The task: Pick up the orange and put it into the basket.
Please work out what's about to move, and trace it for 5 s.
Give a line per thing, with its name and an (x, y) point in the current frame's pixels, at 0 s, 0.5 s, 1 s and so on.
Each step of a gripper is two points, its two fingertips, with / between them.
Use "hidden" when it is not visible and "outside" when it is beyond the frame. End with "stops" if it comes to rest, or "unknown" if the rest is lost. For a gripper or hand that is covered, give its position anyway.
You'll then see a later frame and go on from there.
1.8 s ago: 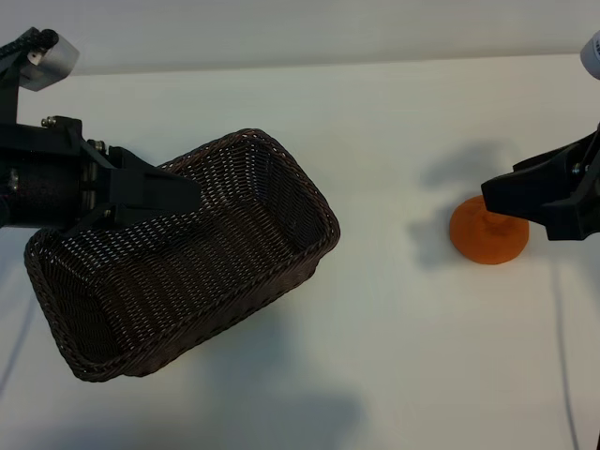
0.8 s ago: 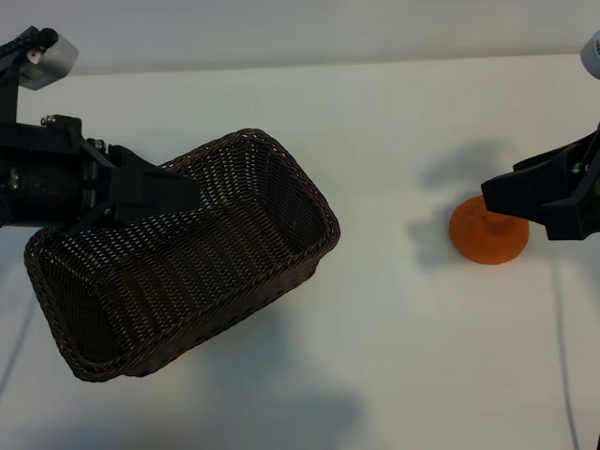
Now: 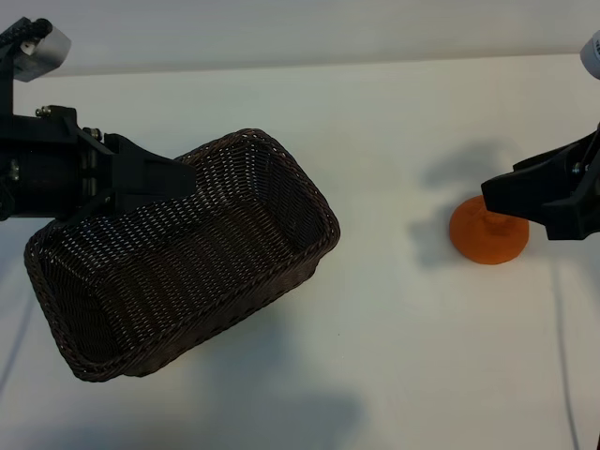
robot's left gripper: (179, 183)/(194, 182) (178, 208)/(204, 207) (1, 205)/(34, 191) outside outside outside outside/(1, 262) outside/(13, 267) outside/(29, 267) (18, 289)/(51, 267) (29, 318)/(62, 296)

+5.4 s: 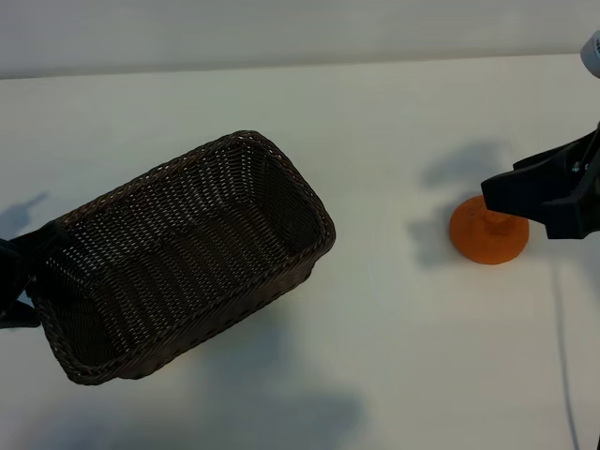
dark brown wicker basket: (177, 258) (173, 260) (187, 261) (199, 233) (200, 190) (192, 181) (180, 204) (182, 202) (198, 177) (230, 166) (262, 168)
robot's left gripper: (34, 322)/(65, 300) (46, 306)/(57, 298) (54, 303)/(64, 296) (72, 270)/(81, 263) (61, 219)/(71, 211) (47, 207)/(57, 200) (42, 202)/(53, 198) (45, 196)/(55, 192) (55, 183)/(64, 178) (109, 134)/(118, 130) (137, 153)/(147, 149)

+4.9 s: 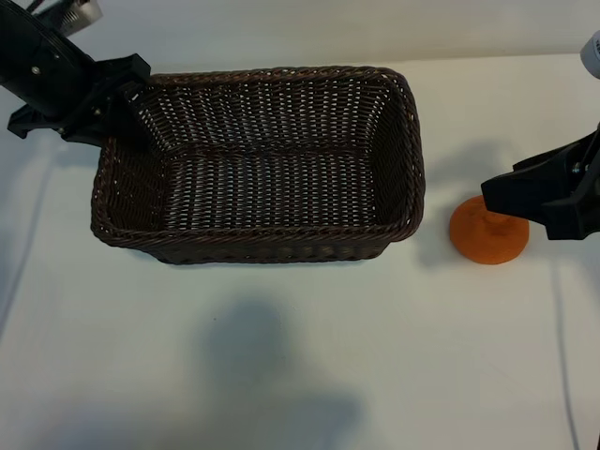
dark brown wicker basket: (259, 165) (274, 178) (298, 187) (307, 182) (306, 198) stops
robot's left gripper: (135, 149)/(145, 145) (154, 162)/(164, 159) (183, 170)/(192, 167) (190, 166)/(200, 162) (194, 183)/(204, 180) (192, 183)/(202, 180) (188, 190)/(210, 182) (175, 185)/(206, 174) (137, 168)/(171, 157) (115, 126)/(151, 114) (144, 115)/(177, 101)

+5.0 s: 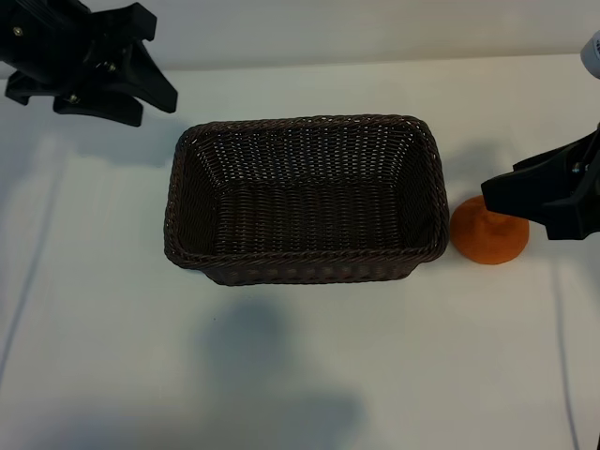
robot's left gripper: (141, 116)/(175, 103) (153, 110)/(184, 97) (161, 159)/(191, 151) (153, 188)/(184, 182) (160, 183)/(190, 176) (162, 181)/(192, 174) (163, 177)/(192, 171) stops
robot's right gripper: (491, 195)/(519, 179) (491, 194)/(519, 178) (491, 193)/(519, 178) (492, 193)/(519, 177) (492, 193)/(519, 177) (492, 193)/(519, 177) (508, 199)/(537, 181) (516, 208)/(556, 190) (507, 205)/(547, 190) (503, 203)/(542, 189) (500, 204)/(539, 191)

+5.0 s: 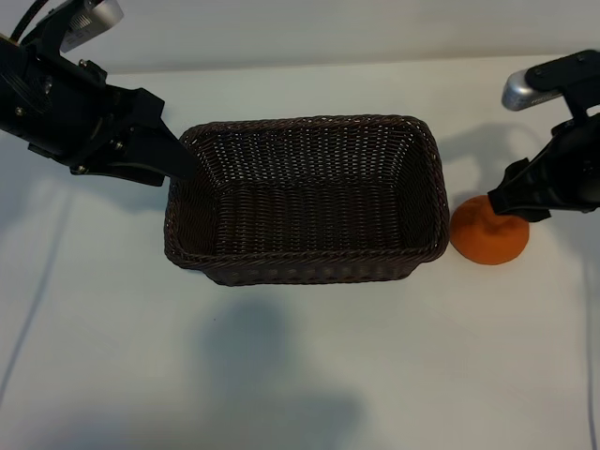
orange: (488, 230) (488, 230) (488, 230) (488, 230) (488, 230) (488, 230) (489, 232) (487, 227) (487, 225) (504, 207) (509, 181)
robot's right gripper: (499, 207)/(538, 194) (493, 214)/(531, 203) (494, 221)/(532, 209) (489, 222)/(527, 212) (484, 232)/(521, 224) (480, 227)/(517, 221) (476, 234)/(512, 229) (491, 231)/(494, 231) (489, 230)/(492, 230) (509, 205)/(512, 205) (527, 168)/(531, 167)

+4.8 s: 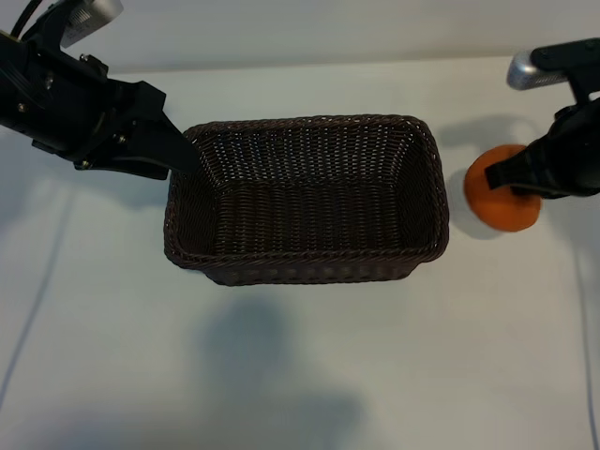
orange: (502, 188) (515, 174) (511, 181) (507, 170) (489, 165) (420, 177) (345, 188) (334, 184) (329, 182) (324, 192) (319, 199)
robot's right gripper: (519, 185)/(522, 185) (528, 171)/(531, 170) (527, 178)/(530, 178) (522, 169)/(526, 169) (519, 160)/(522, 159) (433, 179)/(436, 178) (346, 180)/(349, 178) (344, 179)/(346, 177) (343, 177)/(345, 174) (338, 187)/(340, 184) (334, 198)/(335, 196)

